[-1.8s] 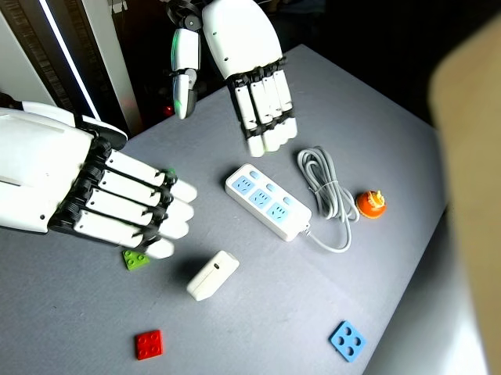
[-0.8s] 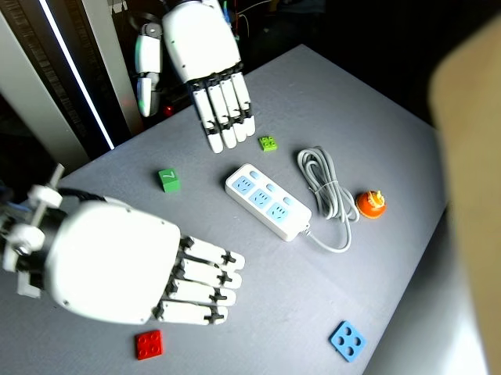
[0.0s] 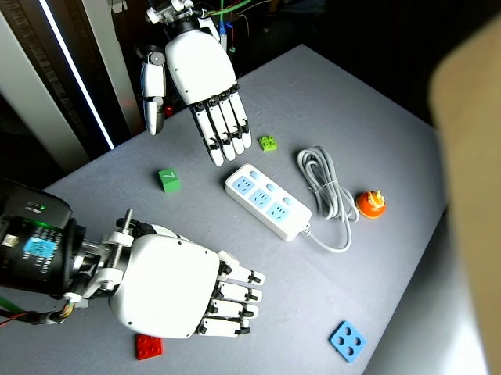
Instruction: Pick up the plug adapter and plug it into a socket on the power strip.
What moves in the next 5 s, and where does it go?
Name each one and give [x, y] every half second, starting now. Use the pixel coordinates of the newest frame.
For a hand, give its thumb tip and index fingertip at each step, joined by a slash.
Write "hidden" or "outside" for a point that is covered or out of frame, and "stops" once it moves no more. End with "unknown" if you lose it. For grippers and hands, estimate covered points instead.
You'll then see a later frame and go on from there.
white plug adapter: [213, 276] [213, 276] [213, 276] [213, 274] [212, 274] [210, 274] [207, 274] [206, 274] hidden hidden [280, 202]
left robot hand: [190, 248]/[261, 280] [194, 252]/[257, 283] [198, 255]/[253, 287] [201, 259]/[246, 285] [202, 261]/[240, 284] [200, 261]/[236, 284] [197, 262]/[232, 284] [215, 244]/[247, 264] [256, 209]/[284, 224] [274, 194]/[302, 208] [276, 188]/[305, 202]
right robot hand: [153, 134]/[218, 164] [155, 143]/[218, 172] [157, 152]/[218, 180] [163, 158]/[224, 184] [168, 163]/[229, 188] [169, 162]/[230, 187] [170, 161]/[231, 186] stops

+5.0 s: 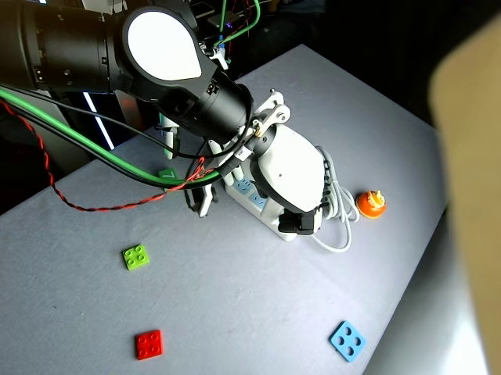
left robot hand: [276, 188]/[305, 202] [280, 192]/[309, 205] [280, 192]/[308, 205] [279, 193]/[307, 206] [276, 195]/[303, 209] [276, 195]/[303, 210] [275, 195]/[302, 209] [274, 195]/[302, 210] [274, 195]/[302, 210] [271, 193]/[309, 205] [269, 186]/[324, 202]

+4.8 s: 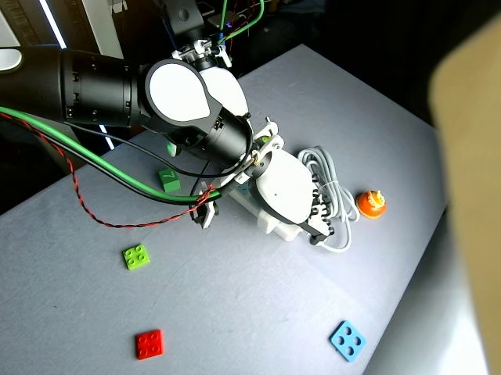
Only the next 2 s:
left robot hand: [268, 190]/[316, 201] [271, 180]/[336, 204] [231, 168]/[299, 205] [193, 176]/[240, 214] [156, 184]/[182, 223]
right robot hand: [174, 155]/[234, 183] [186, 152]/[247, 180] [205, 151]/[261, 173] [226, 151]/[265, 161] [246, 151]/[269, 149]

